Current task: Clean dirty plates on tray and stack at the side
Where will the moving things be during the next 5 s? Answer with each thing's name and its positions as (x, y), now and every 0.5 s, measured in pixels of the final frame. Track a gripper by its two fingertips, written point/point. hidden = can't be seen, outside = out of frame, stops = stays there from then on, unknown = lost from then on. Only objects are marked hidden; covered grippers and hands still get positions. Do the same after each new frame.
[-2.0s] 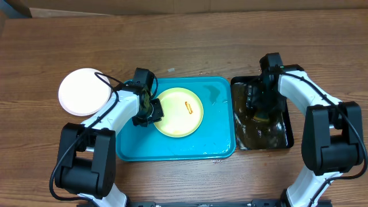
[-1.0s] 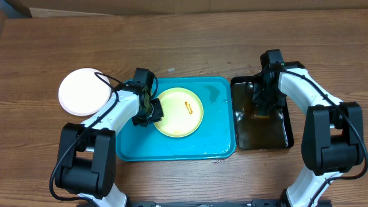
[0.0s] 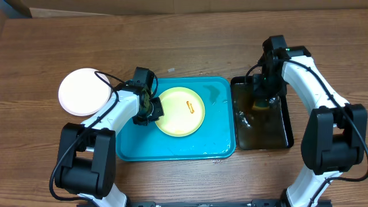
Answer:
green and yellow sponge: (261, 102) (259, 103) (258, 103) (259, 104) (250, 105) (227, 107) (205, 109) (196, 110) (196, 110) (193, 112) (182, 114)
robot's right gripper: (260, 96)/(260, 96) (260, 98)/(260, 98) (260, 96)/(260, 96) (263, 98)/(263, 98) (259, 99)/(259, 99) (214, 90)/(214, 90) (196, 100)/(196, 100) (194, 103)/(198, 101) (195, 104)/(195, 103) (192, 105)/(192, 105) (178, 114)/(178, 114)

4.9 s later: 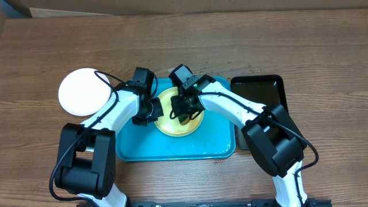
yellow plate: (179, 112) (179, 112) (179, 112) (179, 112) (179, 112) (179, 109) (178, 98) (177, 87) (201, 86) (241, 91) (260, 88)
green and yellow sponge: (184, 116) (198, 111) (241, 107) (257, 105) (257, 103) (256, 102) (256, 102) (256, 102) hidden hidden hidden
robot's left gripper: (154, 118)/(155, 118) (153, 118)/(155, 118) (152, 118)/(156, 117) (151, 119)/(157, 117) (151, 118)/(157, 117) (152, 118)/(157, 116) (155, 116)/(155, 116) (151, 97)/(151, 97) (172, 74)/(172, 74) (218, 82)/(218, 82) (239, 77)/(239, 77)
robot's right gripper: (180, 112)/(180, 112) (194, 98)/(194, 98) (254, 99)/(254, 99) (252, 100)/(263, 100) (276, 79)/(295, 85) (293, 76)/(318, 90) stops

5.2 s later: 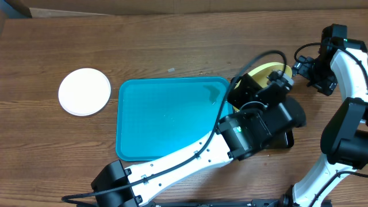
yellow plate: (263, 85) (265, 79) (253, 88) (228, 94) (151, 90) (73, 86) (66, 86) (82, 90) stops
robot's left gripper: (246, 75)/(246, 75) (251, 70)/(251, 70) (243, 81)/(243, 82) (203, 79)/(203, 79) (117, 74)/(118, 74) (41, 100)/(41, 99) (44, 101)/(44, 101) (53, 104)/(59, 97) (81, 92)/(93, 80) (125, 85)/(147, 76) (133, 85)/(155, 77)

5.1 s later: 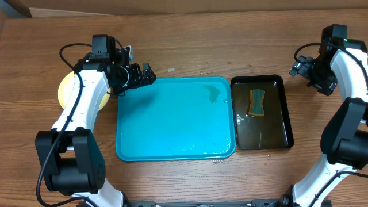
robot's left gripper: (133, 85)/(155, 77) (133, 85)/(155, 77) (132, 85)/(155, 77) (132, 85)/(155, 77) (132, 85)/(155, 77) (132, 85)/(155, 77) (132, 85)/(155, 77) (132, 85)/(155, 77) (132, 85)/(155, 77) (132, 85)/(155, 77) (110, 65)/(140, 61)
robot's right gripper: (293, 76)/(318, 90) (300, 67)/(326, 82) (328, 46)/(363, 64) (360, 71)/outside (352, 98)/outside (301, 109)/(337, 108) (280, 111)/(310, 113) (276, 114)/(306, 117) stops

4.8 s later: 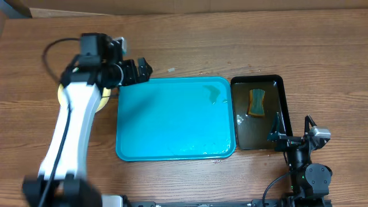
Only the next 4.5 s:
robot's left gripper: (126, 76)/(151, 69) (81, 73)/(119, 69) (73, 106)/(113, 107) (84, 112)/(120, 115) (96, 115)/(126, 113) (102, 123)/(132, 120) stops

